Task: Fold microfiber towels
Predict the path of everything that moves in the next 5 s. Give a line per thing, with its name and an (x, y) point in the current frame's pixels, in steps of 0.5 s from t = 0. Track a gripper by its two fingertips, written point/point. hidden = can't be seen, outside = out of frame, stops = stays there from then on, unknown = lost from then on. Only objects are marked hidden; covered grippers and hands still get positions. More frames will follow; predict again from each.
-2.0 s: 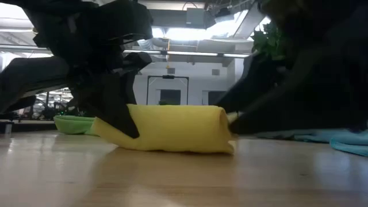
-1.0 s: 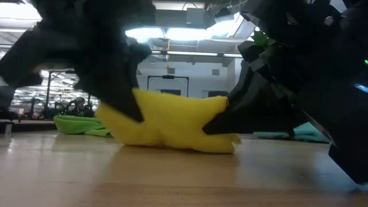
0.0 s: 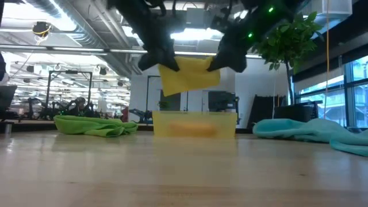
yellow microfiber towel: (189, 75) (191, 85) (193, 108) (193, 117) (193, 115) (192, 113) (191, 115) (194, 118) stops
robot's left gripper: (177, 70)/(177, 70) (180, 82)/(180, 82) (182, 103)/(182, 103) (183, 113)/(183, 113) (184, 114)/(184, 114) (182, 108)/(182, 108) (184, 111)/(182, 113) (177, 108)/(173, 112) (189, 81)/(187, 81) (182, 75)/(181, 74) (165, 53)/(164, 51)
robot's right gripper: (210, 70)/(210, 69) (209, 81)/(209, 80) (210, 105)/(210, 105) (211, 117)/(211, 116) (212, 119)/(212, 119) (209, 111)/(209, 111) (213, 119)/(212, 119) (218, 118)/(216, 116) (213, 93)/(210, 95) (211, 81)/(210, 82) (231, 57)/(230, 58)

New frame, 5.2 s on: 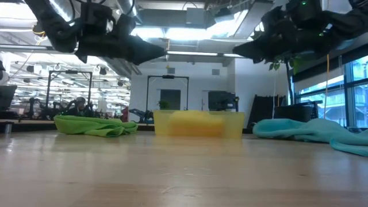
teal microfiber towel: (312, 131) (312, 131) (312, 131) (312, 131) (312, 131) (312, 131) (312, 131) (311, 129) (288, 103) (265, 77) (246, 56)
robot's left gripper: (164, 53)/(164, 51) (165, 61)/(164, 58) (149, 98)/(150, 98) (138, 99)/(139, 99) (141, 96)/(142, 97) (180, 41)/(181, 38) (178, 44)/(179, 42) (179, 44)/(179, 43) (184, 49)/(183, 49) (189, 39)/(186, 39) (185, 43)/(188, 43)
robot's right gripper: (233, 48)/(233, 49) (233, 27)/(232, 29) (234, 34)/(234, 35) (236, 29)/(235, 31) (237, 31)/(236, 32) (273, 100)/(272, 100) (285, 138)/(287, 131) (287, 124)/(287, 124) (259, 36)/(259, 37) (246, 5)/(246, 5) outside

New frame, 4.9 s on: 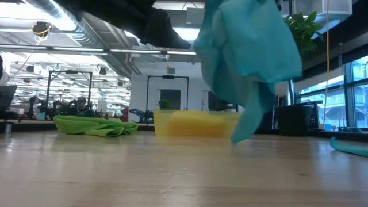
teal microfiber towel: (247, 56) (242, 54) (238, 52) (236, 50) (237, 50) (240, 51) (237, 59) (222, 71) (202, 85) (183, 98) (179, 103)
robot's left gripper: (186, 45)/(189, 47) (188, 50)/(193, 49) (199, 66)/(204, 65) (198, 65)/(207, 64) (200, 63)/(210, 58) (213, 70)/(225, 67) (205, 65)/(212, 67) (196, 49)/(196, 49) (176, 42)/(176, 42) (172, 38)/(172, 38) (170, 53)/(170, 53)
robot's right gripper: outside outside outside outside outside outside outside (242, 19)/(241, 20) (253, 24)/(252, 27) (250, 22)/(248, 31) (213, 45)/(210, 52)

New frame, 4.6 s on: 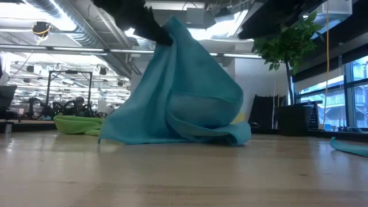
teal microfiber towel: (179, 101) (178, 104) (178, 106) (177, 105) (176, 105) (175, 106) (176, 105) (179, 104) (182, 103) (202, 95) (215, 75)
robot's left gripper: (171, 43)/(171, 43) (170, 54)/(170, 54) (170, 54)/(170, 54) (170, 55)/(170, 55) (169, 55)/(169, 55) (169, 56)/(169, 56) (170, 57)/(170, 57) (170, 57)/(170, 57) (170, 54)/(170, 54) (169, 49)/(169, 49) (164, 21)/(164, 21)
robot's right gripper: (243, 26)/(239, 35) (209, 55)/(207, 62) (178, 98)/(180, 99) (195, 94)/(195, 94) (217, 68)/(216, 69) (229, 117)/(229, 118) (208, 117)/(212, 128) (199, 129)/(210, 139) (206, 136)/(207, 137) (237, 73)/(237, 74) (279, 31)/(279, 32)

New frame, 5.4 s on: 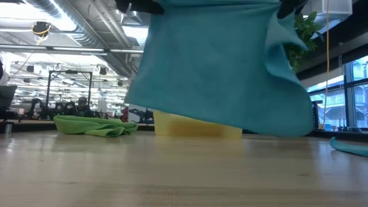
teal microfiber towel: (220, 64) (217, 72) (218, 77) (221, 87) (210, 113) (216, 144) (198, 152) stops
robot's left gripper: (162, 13)/(162, 13) (159, 24)/(159, 24) (157, 26)/(157, 26) (140, 45)/(140, 45) (81, 82)/(81, 82) (43, 93)/(28, 92) (26, 70)/outside (31, 110)/(2, 110) (31, 116)/(10, 121) outside (18, 132)/outside
robot's right gripper: (285, 16)/(284, 16) (286, 43)/(286, 43) (277, 31)/(277, 31) (291, 51)/(291, 51) (307, 116)/(306, 116) (334, 126)/(301, 129) outside/(331, 96) (329, 89)/(292, 100) (242, 109)/(239, 108) (241, 109)/(238, 108) (236, 109)/(235, 107)

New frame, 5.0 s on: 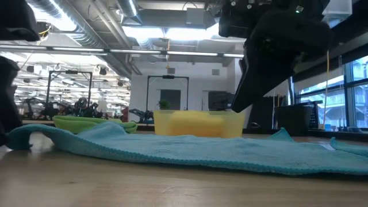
teal microfiber towel: (199, 152) (202, 152) (201, 152) (201, 152) (202, 152) (183, 149) (178, 150) (178, 150) (187, 151) (224, 159) (216, 163)
robot's left gripper: (18, 132)/outside (23, 127)/(18, 138) (12, 118)/outside (23, 136)/(8, 142) (44, 143)/(29, 143) (4, 104)/outside outside (51, 58)/(33, 46) (43, 145)/(29, 149) (80, 137)/(75, 142) (106, 114)/(102, 120)
robot's right gripper: (236, 109)/(235, 107) (237, 109)/(235, 107) (237, 109)/(235, 107) (239, 110)/(236, 108) (240, 110)/(237, 109) (241, 110)/(237, 109) (253, 117)/(248, 114) (257, 125)/(255, 119) (278, 147)/(276, 143) (334, 152)/(331, 150) outside

